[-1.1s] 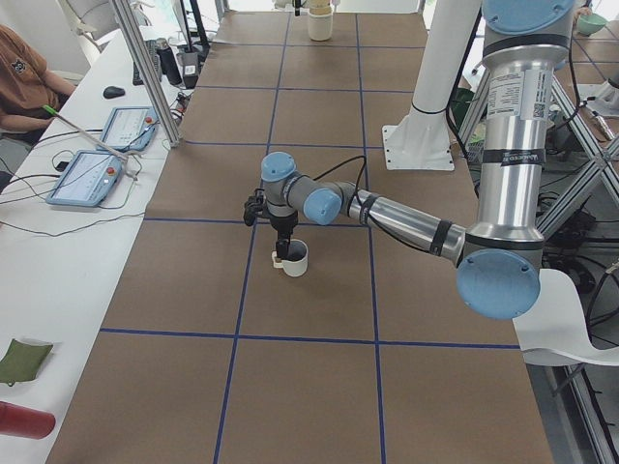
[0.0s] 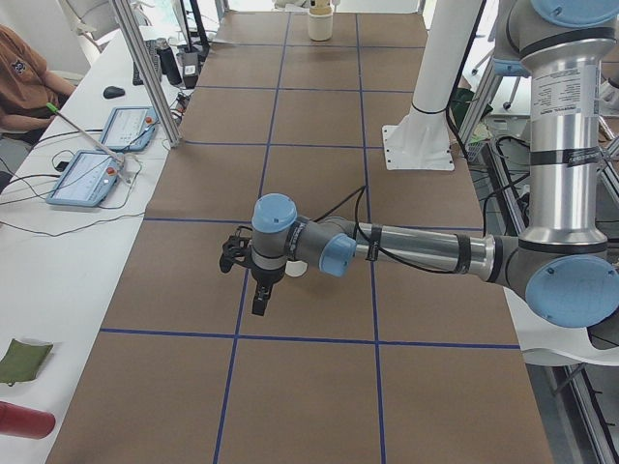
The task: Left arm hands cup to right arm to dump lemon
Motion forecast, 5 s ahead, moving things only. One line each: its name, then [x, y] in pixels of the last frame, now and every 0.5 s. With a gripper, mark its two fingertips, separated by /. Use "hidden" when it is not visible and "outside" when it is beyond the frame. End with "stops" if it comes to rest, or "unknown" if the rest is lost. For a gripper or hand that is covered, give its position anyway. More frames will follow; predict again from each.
robot's left gripper: [260, 311]/[269, 281] [261, 332]/[270, 302] [261, 330]/[270, 298] [264, 329]/[275, 296] [263, 329]/[275, 297] [265, 332]/[276, 299] stops

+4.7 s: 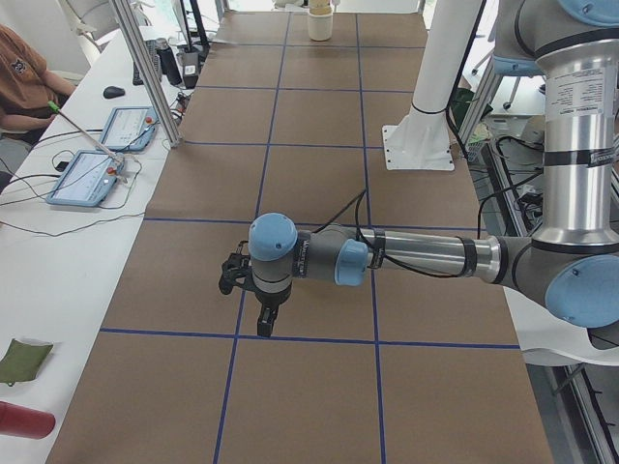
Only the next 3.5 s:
robot's left gripper: [268, 330]/[278, 297] [268, 331]/[278, 297] [268, 332]/[278, 298] [268, 333]/[278, 299] [269, 341]/[277, 306] stops

